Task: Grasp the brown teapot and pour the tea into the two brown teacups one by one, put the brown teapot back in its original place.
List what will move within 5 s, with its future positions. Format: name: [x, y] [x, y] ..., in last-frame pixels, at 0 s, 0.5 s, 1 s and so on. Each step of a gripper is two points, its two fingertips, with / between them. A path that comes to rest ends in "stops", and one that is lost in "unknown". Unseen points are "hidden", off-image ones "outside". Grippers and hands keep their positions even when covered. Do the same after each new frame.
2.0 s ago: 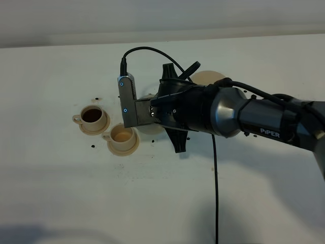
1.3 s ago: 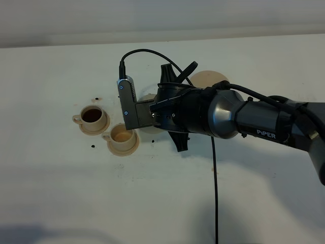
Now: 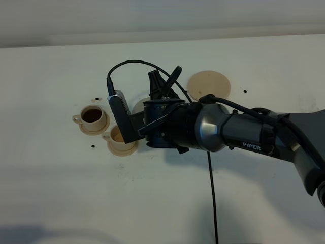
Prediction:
brown teapot: [150, 116] [150, 113] [148, 111] [146, 110] [145, 109] [141, 107] [139, 106] stops
black robot gripper: [167, 110]/[165, 105] [166, 105]/[163, 100] [163, 102]/[160, 97] [160, 99]/[156, 94] [159, 98]/[155, 93] [155, 95]/[151, 90] [153, 92]/[148, 88] [152, 92]/[147, 87] [151, 91]/[146, 87] stops

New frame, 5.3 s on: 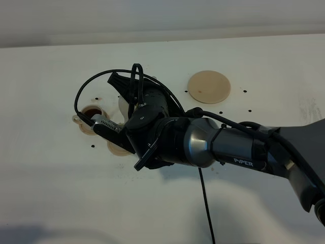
brown teapot: [138, 104] [138, 104] [139, 106] [140, 109] [145, 116] [152, 126] [151, 146] [134, 150] [154, 124] [184, 93] [203, 79]
black robot gripper: [151, 88]/[146, 84] [151, 88]/[146, 84] [152, 90]/[147, 86] [155, 96]/[150, 91] [161, 108]/[158, 103] [171, 126]/[170, 120] [168, 153]/[170, 147] [151, 159]/[154, 154] [170, 136]/[174, 131] [199, 107]/[203, 103] [216, 93]/[220, 90]

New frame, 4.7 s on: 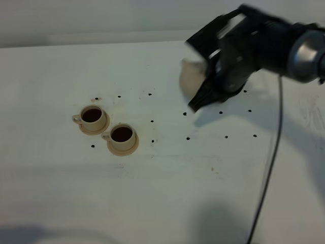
brown teapot: [197, 80] [207, 78] [211, 79] stops
black robot gripper: [211, 94]/[216, 90] [219, 93]/[224, 90] [221, 94]/[226, 90] [219, 95]/[224, 92] [221, 99]/[233, 92] [234, 118]/[258, 106] [273, 160]/[294, 148] [311, 199]/[324, 189] outside outside outside

